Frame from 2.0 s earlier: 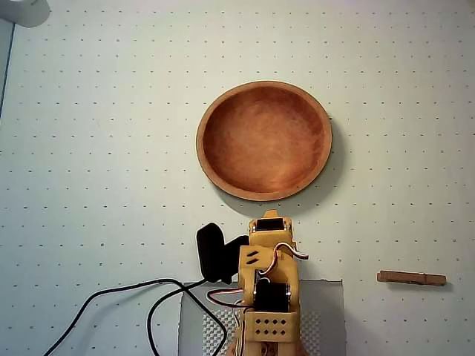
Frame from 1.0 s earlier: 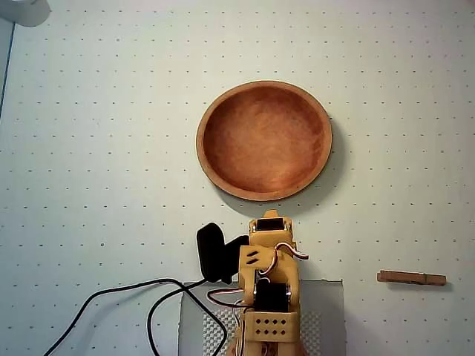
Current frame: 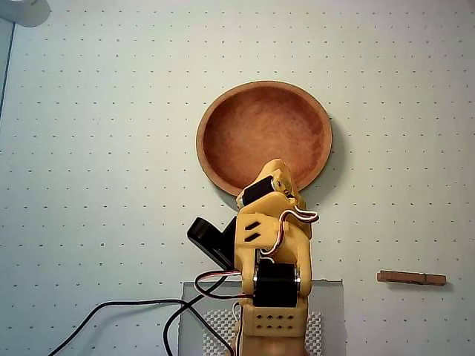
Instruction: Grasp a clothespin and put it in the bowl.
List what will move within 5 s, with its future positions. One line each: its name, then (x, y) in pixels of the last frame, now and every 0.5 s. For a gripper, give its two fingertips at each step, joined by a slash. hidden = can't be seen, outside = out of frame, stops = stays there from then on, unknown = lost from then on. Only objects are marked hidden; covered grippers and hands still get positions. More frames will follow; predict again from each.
gripper: (279, 161)/(279, 161) (320, 170)/(320, 170) (386, 228)/(386, 228) (388, 250)/(388, 250) (383, 254)/(383, 254) (416, 262)/(414, 240) (419, 262)/(420, 231) (410, 266)/(411, 237) (419, 262)/(418, 233) (445, 270)/(447, 241) (445, 286)/(448, 257)

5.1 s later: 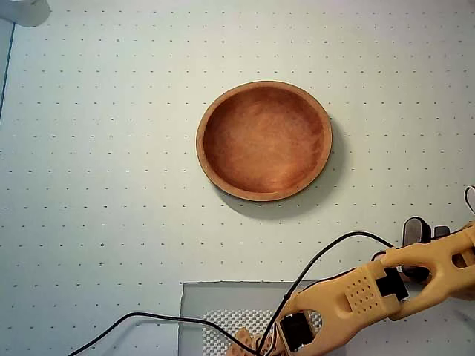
wooden clothespin: (412, 278) hidden (412, 278) hidden (414, 246) (418, 207) (380, 157) (319, 123) (288, 105) (256, 86) (245, 106)
gripper: (442, 286)/(445, 257) (426, 295)/(426, 266) (404, 295)/(402, 267) (392, 291)/(390, 277) (391, 290)/(390, 284) (406, 221)/(404, 215) (373, 167)/(369, 161) (306, 141)/(300, 137) (279, 106)/(273, 104) (253, 104)/(247, 102) (241, 129)/(236, 127)

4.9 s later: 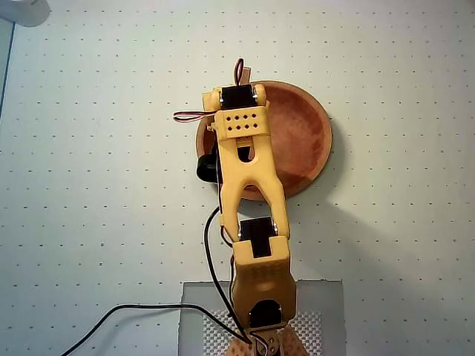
wooden clothespin: (243, 105) (251, 111) hidden hidden hidden hidden hidden (265, 142) stops
gripper: (241, 124)/(235, 123) (251, 129)/(245, 127) (276, 138)/(270, 137) (276, 161)/(271, 160) (273, 161)/(263, 159) (274, 158)/(250, 152) (275, 144)/(258, 140) (278, 138)/(278, 138) (275, 147)/(275, 147) (272, 173)/(272, 173) (269, 172)/(269, 172)

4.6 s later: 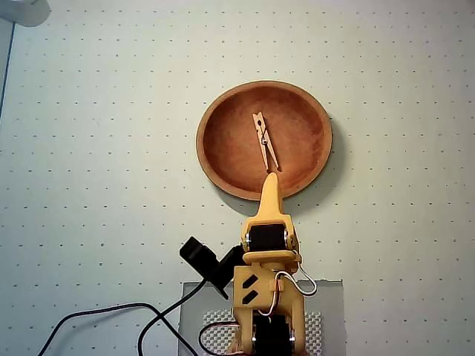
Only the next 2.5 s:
gripper: (271, 172)/(271, 172) (269, 174)/(269, 174) (268, 192)/(268, 191) (268, 206)/(268, 206) (267, 210)/(267, 210) (267, 210)/(267, 210)

